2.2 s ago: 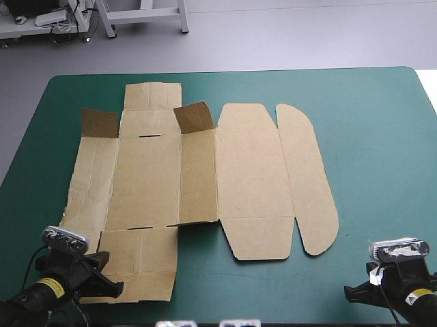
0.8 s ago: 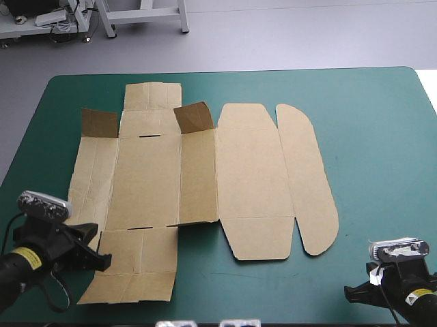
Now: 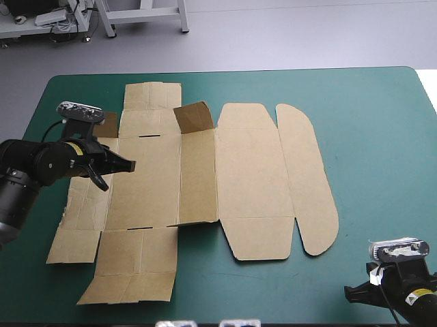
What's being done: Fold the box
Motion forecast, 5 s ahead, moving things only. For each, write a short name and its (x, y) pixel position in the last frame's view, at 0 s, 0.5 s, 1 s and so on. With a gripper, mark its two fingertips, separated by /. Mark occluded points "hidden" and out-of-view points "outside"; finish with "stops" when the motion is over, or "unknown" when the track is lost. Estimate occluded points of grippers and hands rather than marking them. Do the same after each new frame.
brown cardboard box: (193, 185) (193, 185) (193, 185) (193, 185) (193, 185) (194, 185) (196, 185) (204, 183) (209, 181) (213, 179) (219, 179)
left gripper: (77, 142)/(108, 148) (33, 151)/(59, 156) (38, 179)/(55, 180) (50, 199)/(64, 195) (64, 203)/(79, 195) (82, 201)/(92, 192) (103, 195)/(110, 188) (112, 192)/(115, 190) (119, 174)/(121, 173) (125, 156)/(128, 157) (133, 138)/(136, 141)

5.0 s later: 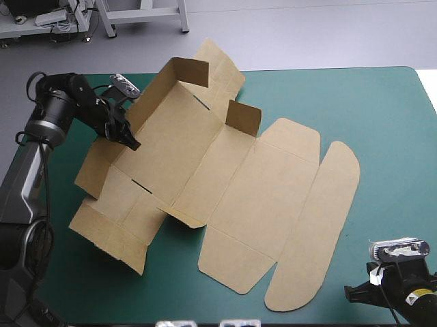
brown cardboard box: (218, 178) (228, 197) (246, 214) (258, 221) (258, 221) (257, 221) (257, 221) (257, 221) (257, 222) (254, 223) (253, 223)
left gripper: (131, 140)/(134, 142) (161, 122)/(164, 126) (200, 122)/(201, 129) (218, 134)/(218, 138) (215, 138)/(215, 143) stops
right gripper: (368, 265)/(408, 261) (368, 265)/(408, 261) (368, 265)/(408, 261) (368, 265)/(409, 261) (375, 251)/(417, 248) (378, 170)/(415, 169) (353, 87)/(381, 86) (338, 101)/(365, 102) (337, 126)/(361, 129) (338, 139)/(360, 141) (338, 144)/(358, 146)

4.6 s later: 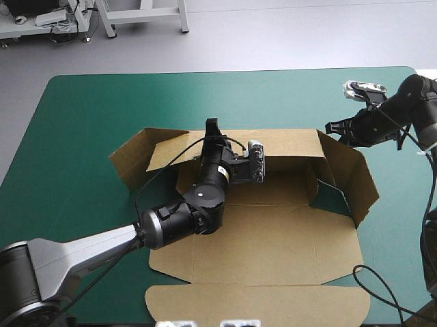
brown cardboard box: (253, 223) (253, 223) (251, 222) (252, 223) (249, 223) (245, 222) (242, 222) (242, 222) (242, 221) stops
left gripper: (214, 138)/(214, 143) (212, 137)/(213, 142) (209, 134)/(211, 139) (210, 136)/(212, 141) (212, 135)/(213, 140) (215, 134)/(215, 139) (216, 134)/(217, 138) (216, 134)/(217, 138) (217, 133)/(218, 138) (219, 132)/(219, 138) (223, 125)/(222, 145)
right gripper: (338, 143)/(360, 145) (338, 145)/(358, 146) (337, 145)/(356, 147) (333, 145)/(352, 147) (328, 154)/(341, 161) (323, 166)/(329, 178) (318, 176)/(320, 189) (311, 179)/(322, 175) (305, 169)/(320, 165) (308, 163)/(322, 161) (309, 163)/(320, 162)

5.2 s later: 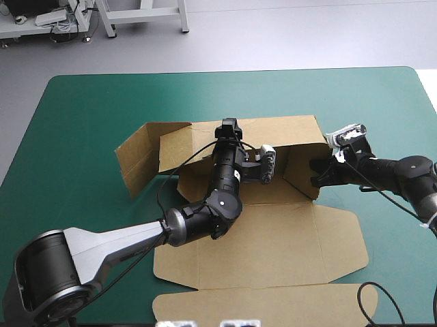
brown cardboard box: (244, 219) (246, 221) (247, 221) (247, 221) (244, 220) (236, 222) (239, 226) stops
left gripper: (225, 122)/(224, 149) (241, 133)/(239, 159) (262, 150)/(254, 176) (215, 125)/(210, 147) (75, 92)/(111, 98) (22, 106)/(55, 109) (35, 117)/(65, 121) (55, 136)/(82, 140) (58, 143)/(85, 147) (60, 146)/(87, 150) (60, 146)/(87, 150)
right gripper: (310, 163)/(320, 163) (310, 163)/(319, 163) (311, 163)/(319, 163) (311, 162)/(319, 162) (308, 160)/(316, 160) (297, 162)/(304, 161) (289, 151)/(301, 150) (295, 123)/(316, 121) (292, 143)/(316, 141) (287, 159)/(308, 157) (281, 169)/(294, 168)

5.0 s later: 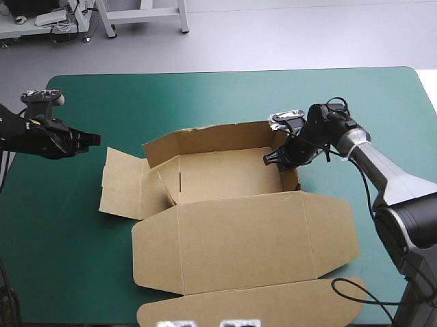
brown cardboard box: (238, 226) (240, 220) (222, 187) (224, 172) (225, 157) (222, 147) (228, 155) (225, 165) (220, 167) (216, 169) (197, 177)
left gripper: (60, 146)/(87, 150) (44, 144)/(69, 147) (40, 133)/(55, 138) (64, 115)/(75, 119) (89, 97)/(94, 100) (111, 86)/(113, 89) (131, 95)/(133, 99) (144, 96)/(144, 100) (145, 98)/(145, 103) (157, 117)/(157, 123) (143, 127)/(144, 132)
right gripper: (281, 170)/(293, 168) (279, 154)/(288, 152) (292, 119)/(300, 117) (297, 105)/(305, 104) (302, 91)/(310, 91) (297, 84)/(306, 84) (293, 89)/(301, 90) (280, 92)/(288, 93) (274, 96)/(283, 96) (267, 97)/(275, 98) (251, 108)/(259, 108)

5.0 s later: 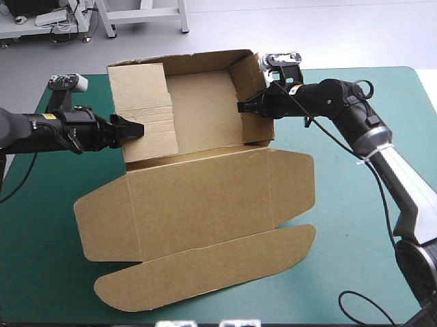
brown cardboard box: (195, 178) (198, 186) (204, 200) (219, 218) (221, 232) (222, 233) (228, 234) stops
left gripper: (142, 127)/(143, 133) (119, 140)/(131, 141) (125, 147)/(137, 148) (145, 163)/(156, 164) (160, 174)/(169, 175) (166, 177)/(178, 179) (168, 179)/(191, 185) (157, 154)/(186, 160) (104, 96)/(143, 102) (73, 125)/(113, 134) (70, 191)/(107, 200)
right gripper: (250, 109)/(258, 109) (248, 119)/(256, 119) (260, 132)/(269, 131) (275, 155)/(283, 154) (277, 177)/(284, 175) (278, 181)/(288, 179) (278, 177)/(298, 173) (283, 149)/(305, 144) (290, 120)/(317, 117) (288, 134)/(314, 132) (283, 164)/(306, 161)

